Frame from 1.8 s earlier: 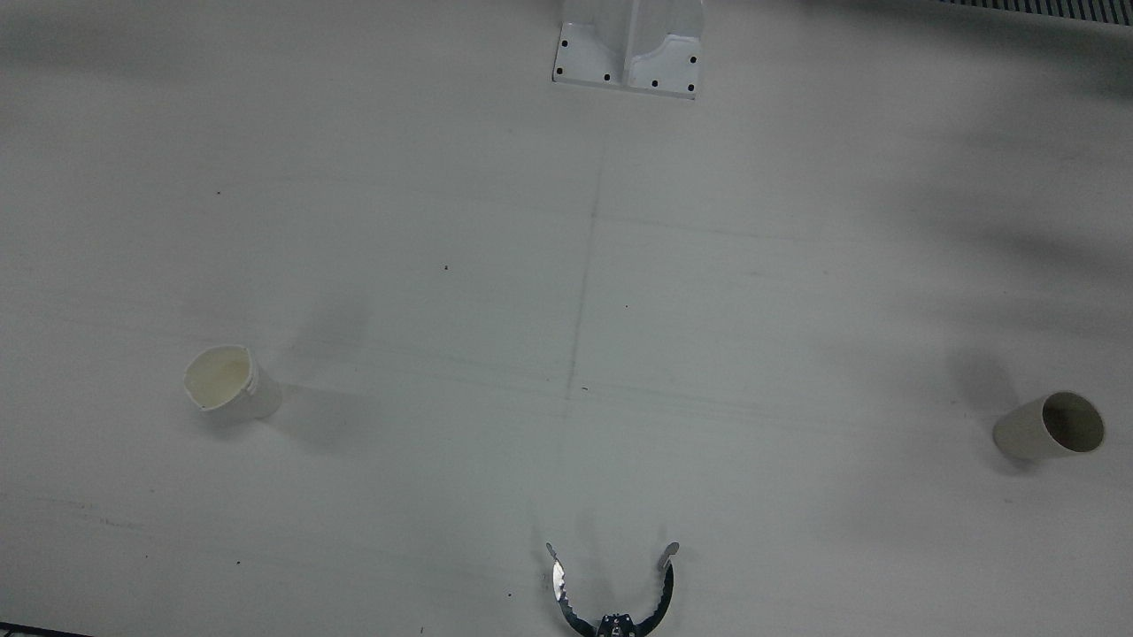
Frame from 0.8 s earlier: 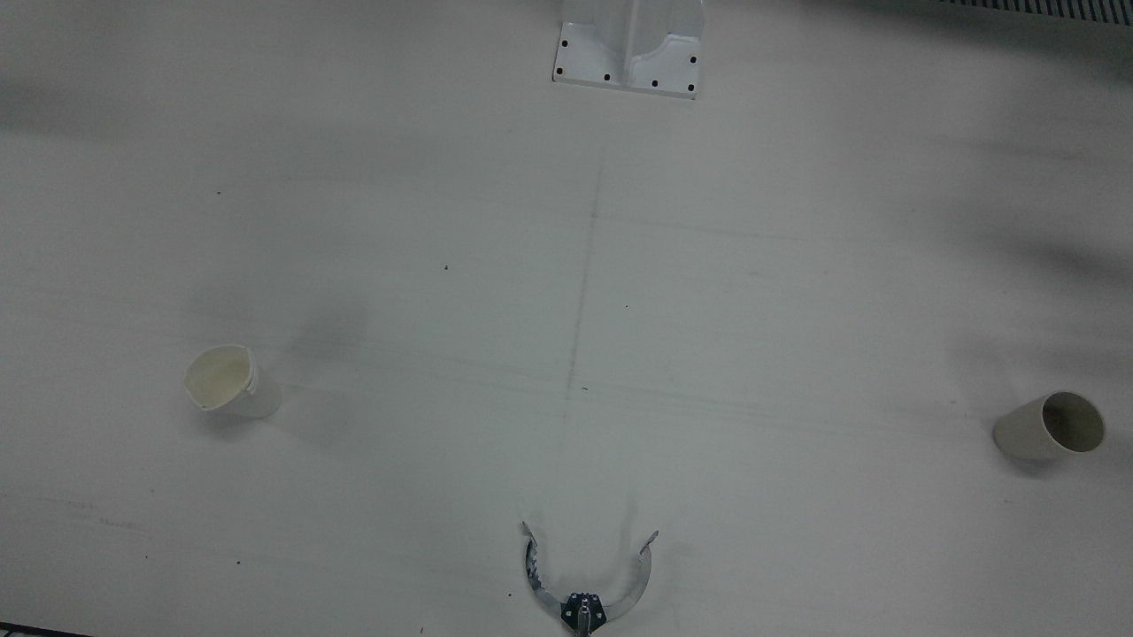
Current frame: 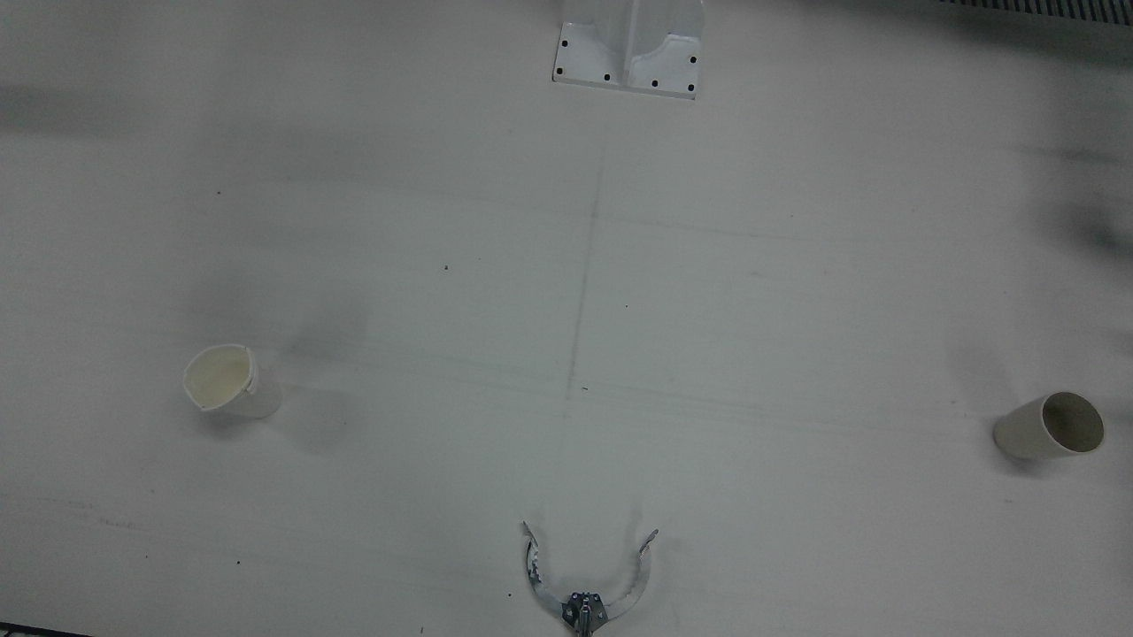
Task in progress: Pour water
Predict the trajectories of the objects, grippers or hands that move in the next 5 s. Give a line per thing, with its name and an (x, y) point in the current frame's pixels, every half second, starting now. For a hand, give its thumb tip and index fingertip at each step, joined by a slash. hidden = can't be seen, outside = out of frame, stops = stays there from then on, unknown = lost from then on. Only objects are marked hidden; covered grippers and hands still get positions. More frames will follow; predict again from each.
beige plastic cup: (1050, 426) (1050, 426) (1050, 426) (1050, 426) (1050, 426) (1050, 426) (1050, 425) (1050, 422) (1055, 416) (1070, 406) (1085, 397)
right robot hand: outside outside outside (1068, 348)/(1123, 512) (1043, 354)/(1086, 515) (1018, 366)/(1053, 510) (1002, 379)/(1030, 489) (996, 384)/(1013, 460) (997, 388)/(1007, 438) (1016, 390)/(1023, 428) (1034, 392)/(1039, 419)

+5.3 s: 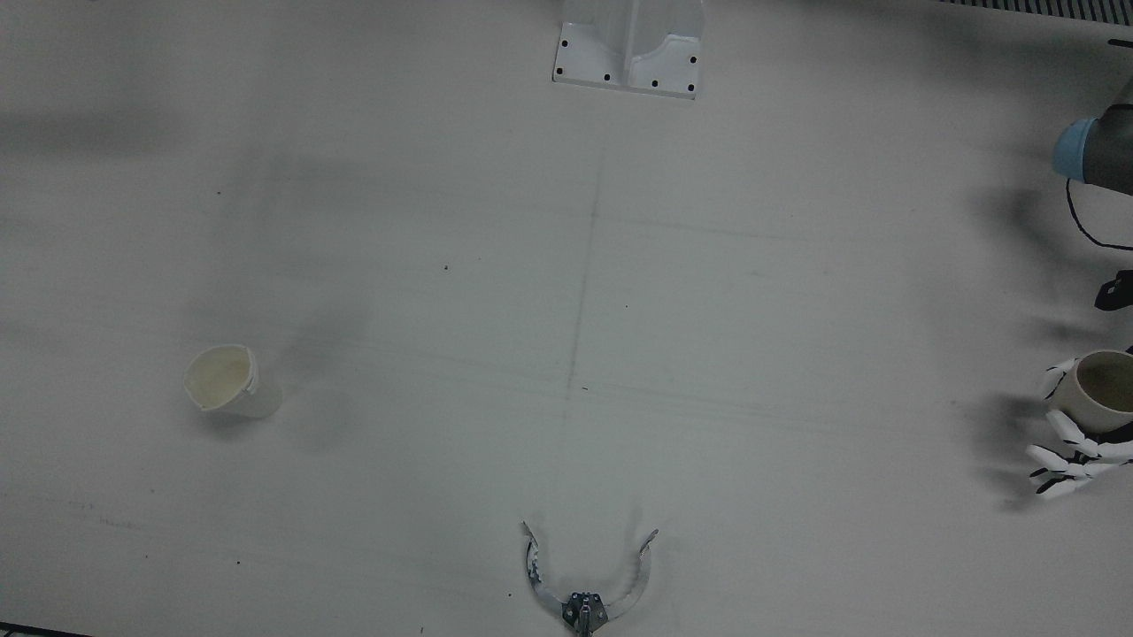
left robot hand: outside outside (156, 283)/(16, 426) (179, 296)/(58, 433) (204, 314)/(98, 438) (208, 326)/(94, 436) (213, 337)/(91, 434) (237, 335)/(123, 431) (266, 328)/(165, 427) (273, 337)/(181, 434) (276, 349)/(192, 443)
right robot hand: (1045, 393)/(1048, 414) (1030, 380)/(1041, 398) stops

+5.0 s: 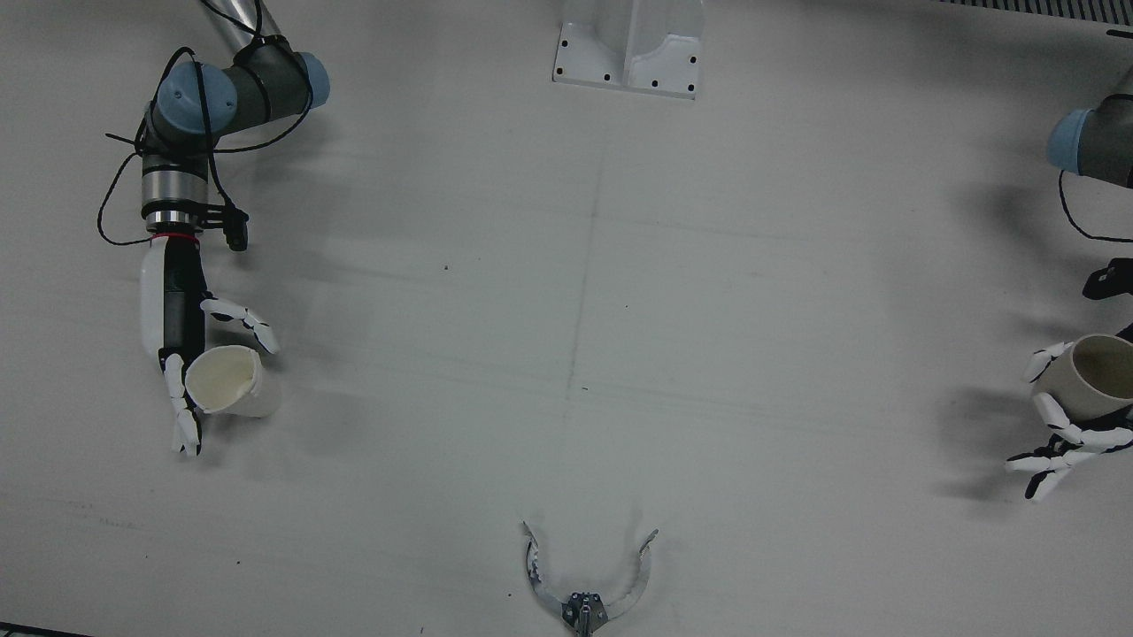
white paper cup: (232, 384) (235, 374) (238, 363) (212, 350) (172, 335) (162, 317) (189, 299) (217, 281) (297, 222) (416, 133) (467, 121)
beige plastic cup: (1089, 377) (1091, 377) (1093, 377) (1093, 376) (1070, 376) (943, 380) (807, 326) (669, 269) (601, 240) (587, 233) (580, 226)
left robot hand: (276, 350)/(193, 444) (276, 350)/(222, 426) (276, 350)/(252, 407) (251, 350)/(234, 398) (215, 347)/(190, 394) (206, 337)/(183, 383) (234, 320)/(215, 367) (265, 303)/(249, 350) (332, 242)/(336, 299) (429, 146)/(464, 220) (472, 132)/(517, 209)
right robot hand: (1027, 379)/(1037, 396) (1030, 378)/(1040, 396) (1034, 377)/(1043, 396) (1033, 377)/(1042, 395) (1008, 377)/(1018, 393) (883, 375)/(885, 391) (756, 326)/(755, 334) (629, 274)/(624, 275) (568, 247)/(559, 245) (558, 240)/(546, 238) (553, 234)/(538, 235)

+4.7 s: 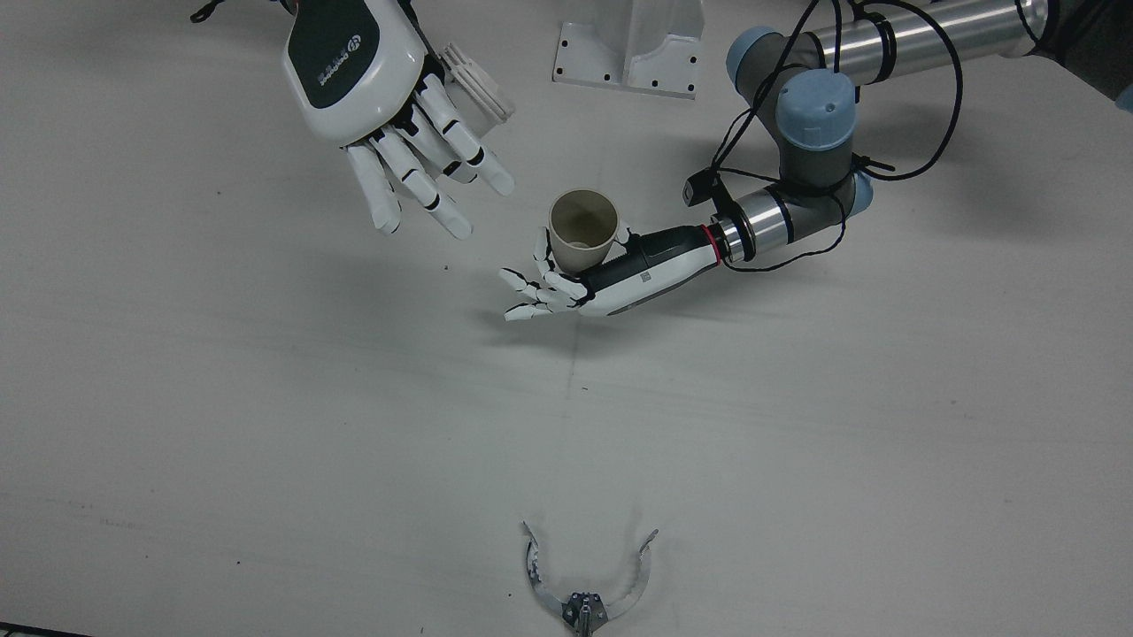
white paper cup: (459, 101) (472, 133) (485, 164) (411, 189) (330, 229) (279, 281) (228, 333) (237, 344) (246, 356) (253, 366) (253, 366)
beige plastic cup: (582, 230) (579, 224) (575, 218) (600, 236) (694, 268) (816, 299) (938, 331) (949, 335) (960, 339) (976, 347) (1027, 379)
left robot hand: (464, 111)/(510, 191) (477, 144)/(522, 219) (490, 176)/(533, 247) (415, 203)/(427, 283) (344, 239)/(332, 314) (309, 283)/(287, 341) (274, 327)/(243, 368) (275, 322)/(209, 379) (276, 316)/(175, 390) (272, 308)/(136, 397) (236, 277)/(63, 374)
right robot hand: (554, 237)/(542, 235) (552, 233)/(537, 235) (550, 228)/(531, 235) (572, 244)/(557, 244) (657, 273)/(647, 271) (767, 301)/(763, 306) (878, 329)/(878, 340) (889, 332)/(890, 345) (900, 335)/(901, 351) (916, 342)/(918, 360) (963, 373)/(968, 392)

